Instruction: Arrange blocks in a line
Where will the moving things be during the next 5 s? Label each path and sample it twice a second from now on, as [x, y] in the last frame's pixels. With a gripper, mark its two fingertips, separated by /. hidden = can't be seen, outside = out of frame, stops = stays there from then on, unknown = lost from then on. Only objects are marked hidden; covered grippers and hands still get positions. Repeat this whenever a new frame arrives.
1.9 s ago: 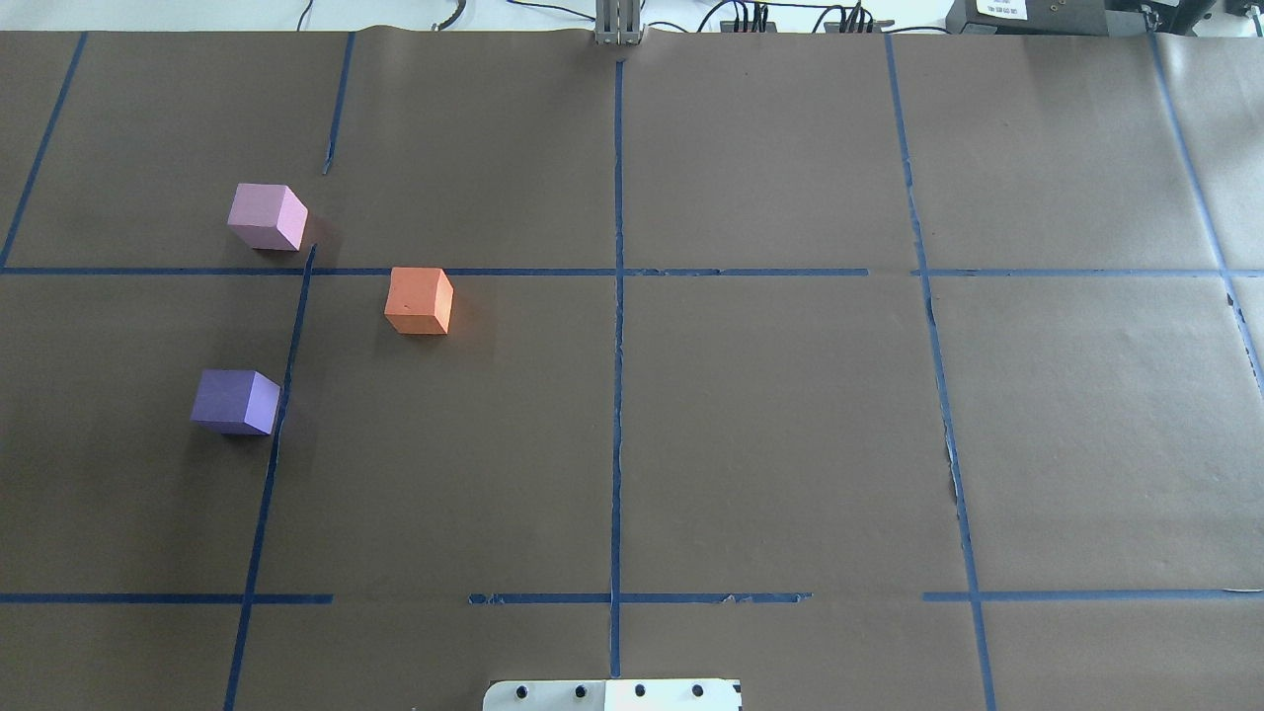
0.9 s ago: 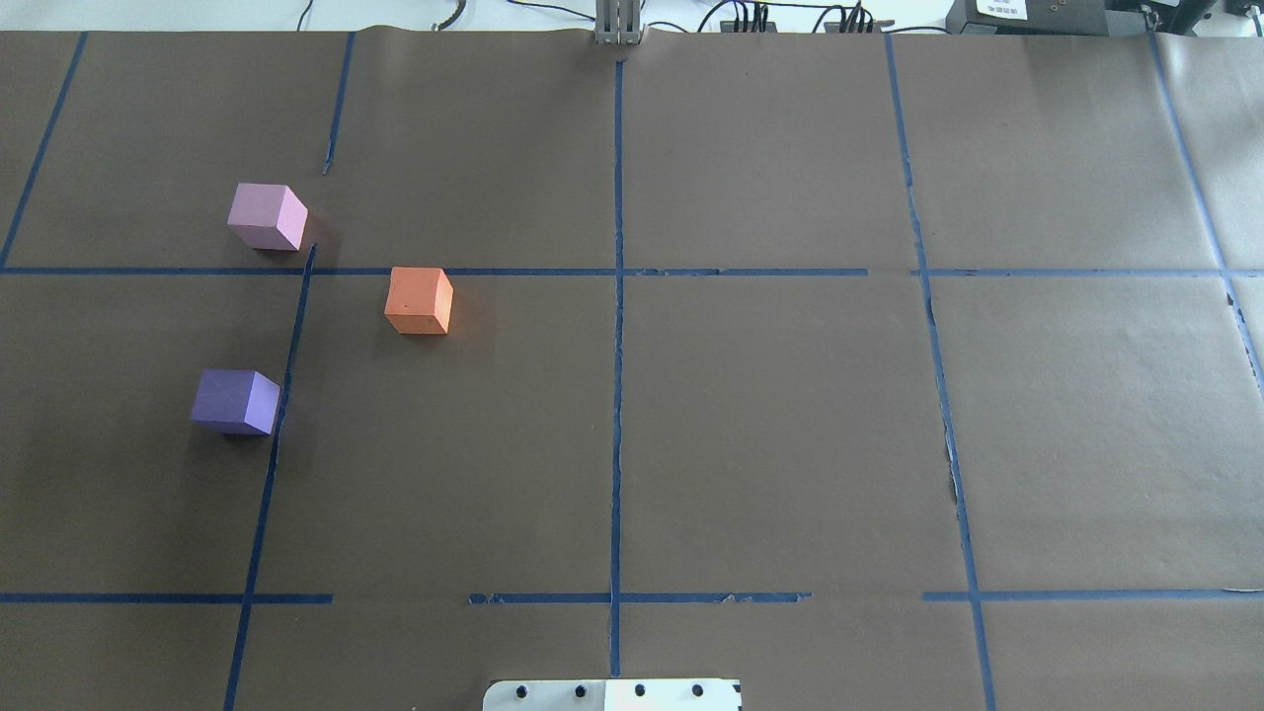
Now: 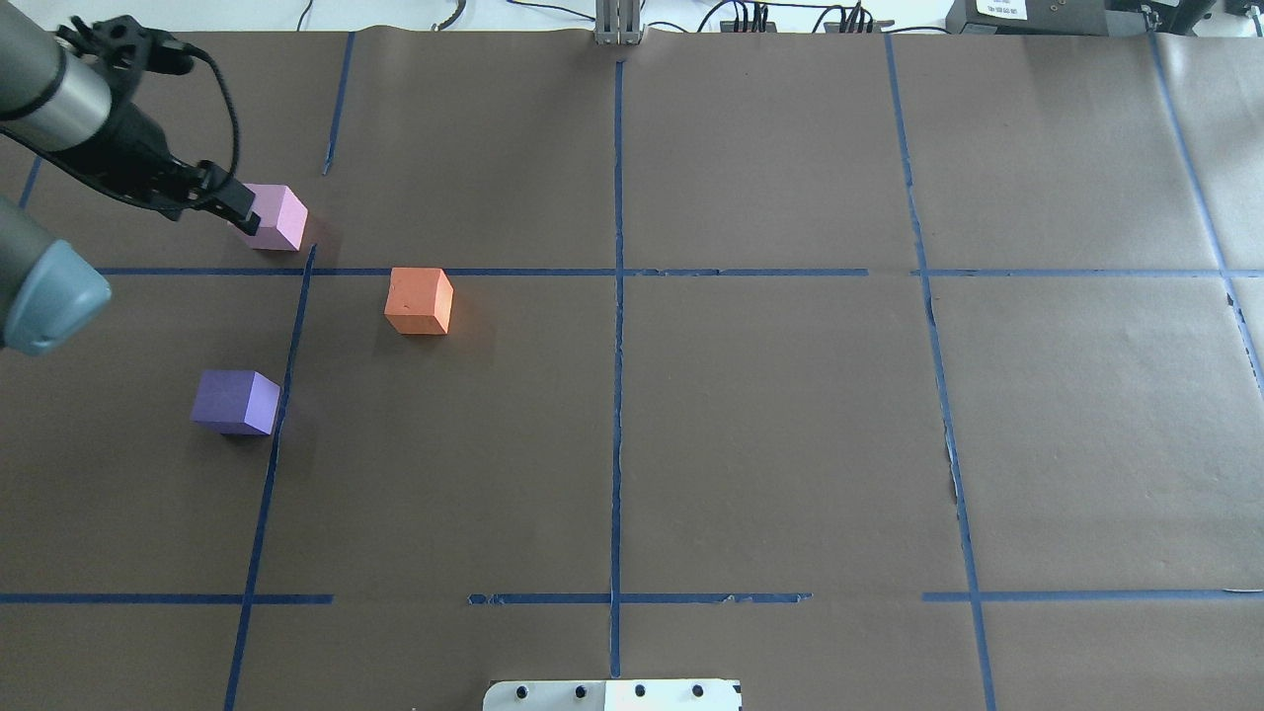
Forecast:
orange block: [419, 300] [419, 300] [419, 300] [419, 300] [419, 300] [419, 300] [419, 300] [410, 284] [395, 254] [325, 223] [213, 245]
robot's left gripper: [181, 214]/[251, 228] [300, 254]/[370, 269] [342, 275]/[414, 283] [375, 293]/[445, 300] [373, 287]/[443, 296] [377, 288]/[446, 296] [386, 297]/[452, 306] [396, 303]/[449, 310] [401, 281]/[440, 286] [284, 218]/[326, 223] [200, 245]/[241, 251]

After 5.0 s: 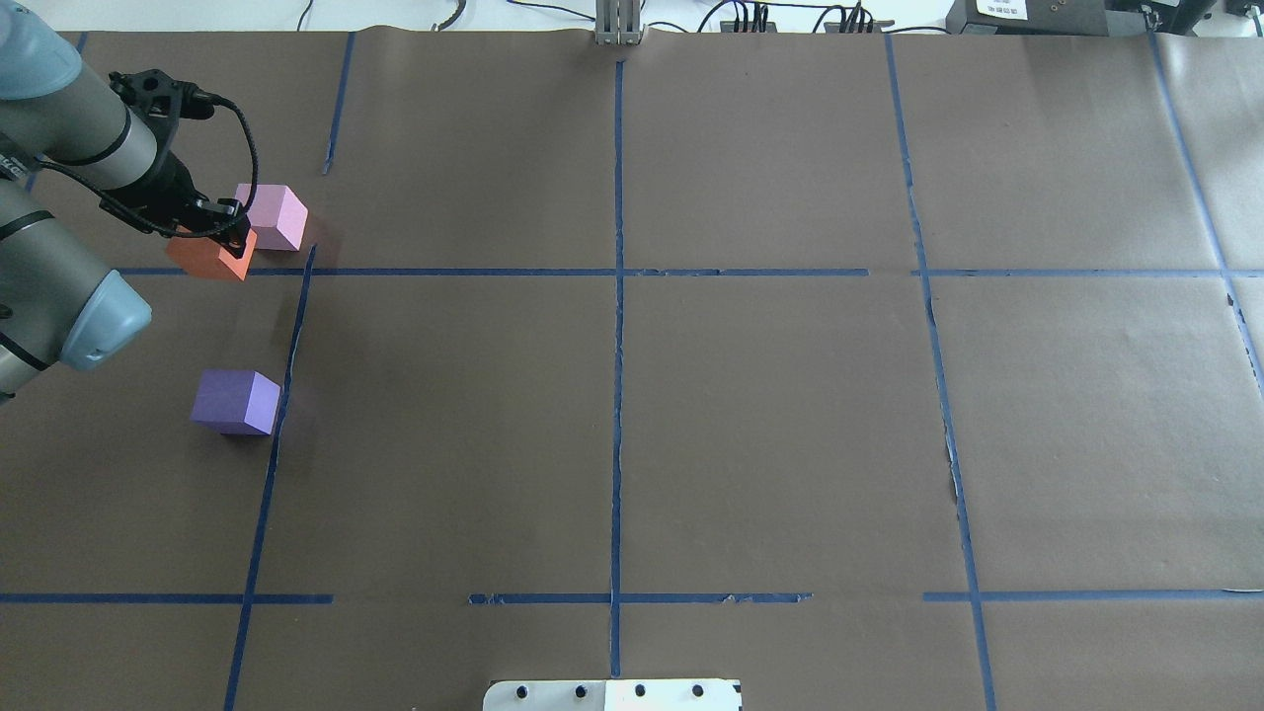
orange block: [213, 245] [213, 265] [230, 280] [248, 295] [249, 305] stops
robot's left gripper: [200, 245]/[241, 251] [201, 267]/[242, 270] [204, 279]/[244, 281] [234, 296]/[273, 297] [235, 313]/[273, 314] [235, 315]/[273, 317] [239, 314]/[277, 314] [242, 317]/[280, 318] [229, 316]/[289, 318] [225, 305]/[293, 307] [165, 266]/[238, 267]

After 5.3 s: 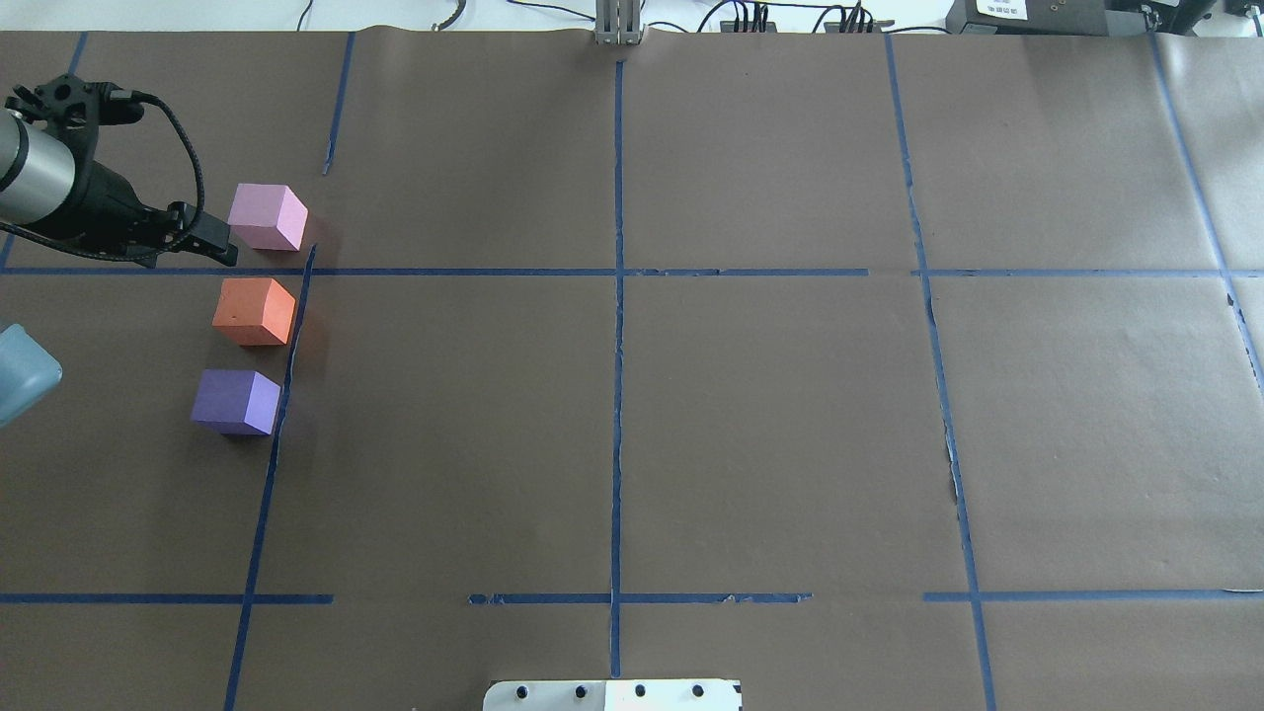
robot's left gripper: [139, 246]/[215, 246] outside/[60, 197] outside outside outside outside outside outside outside outside outside

